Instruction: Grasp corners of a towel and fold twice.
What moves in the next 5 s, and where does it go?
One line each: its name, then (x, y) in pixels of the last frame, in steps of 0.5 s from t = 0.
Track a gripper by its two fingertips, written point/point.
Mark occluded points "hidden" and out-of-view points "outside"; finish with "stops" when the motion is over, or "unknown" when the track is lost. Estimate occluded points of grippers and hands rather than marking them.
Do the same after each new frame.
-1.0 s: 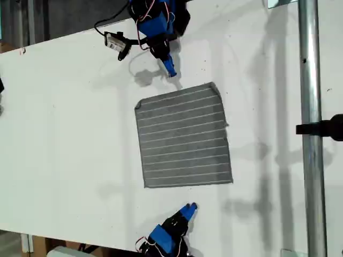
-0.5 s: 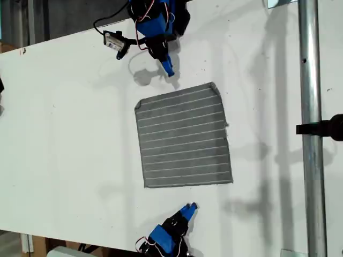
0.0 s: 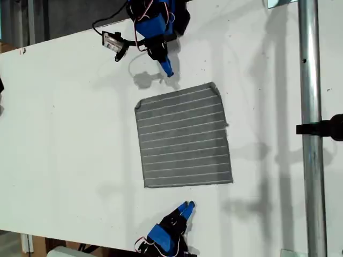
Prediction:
gray striped towel: (183, 138) (183, 138) (183, 138) (183, 138) (181, 137) (181, 137) (181, 138) (180, 139) (173, 140) (167, 140) (164, 141)
left gripper: (169, 77)/(173, 75) (187, 83)/(190, 80) (214, 101)/(214, 96) (217, 102)/(212, 92) (211, 100)/(209, 96) (211, 100)/(209, 96) (208, 101)/(206, 97) (203, 103)/(201, 99) (180, 106)/(179, 102) (157, 109)/(158, 106) (146, 109)/(147, 104)
right gripper: (192, 202)/(186, 202) (187, 198)/(185, 198) (181, 198)/(180, 199) (180, 204)/(179, 205) (186, 188)/(184, 190) (207, 168)/(204, 172) (220, 169)/(217, 172) (219, 173)/(216, 173) (195, 175)/(193, 176) (172, 178)/(170, 179) (161, 182)/(159, 185)

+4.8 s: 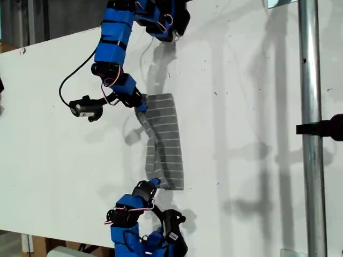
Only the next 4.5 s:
gray striped towel: (163, 141) (165, 141) (166, 142) (168, 140) (168, 136) (169, 129) (169, 121) (169, 116) stops
left gripper: (143, 111)/(145, 108) (150, 107)/(150, 97) (157, 103)/(155, 86) (162, 101)/(159, 82) (162, 103)/(160, 95) (164, 110)/(163, 108) (167, 124)/(166, 121) (167, 118)/(167, 115) (163, 89)/(164, 87) (160, 73)/(163, 71)
right gripper: (158, 180)/(156, 182) (164, 185)/(163, 191) (171, 189)/(169, 200) (175, 193)/(173, 207) (174, 197)/(174, 209) (175, 200)/(174, 211) (175, 200)/(175, 212) (176, 200)/(175, 209) (176, 198)/(175, 203) (176, 198)/(175, 199)

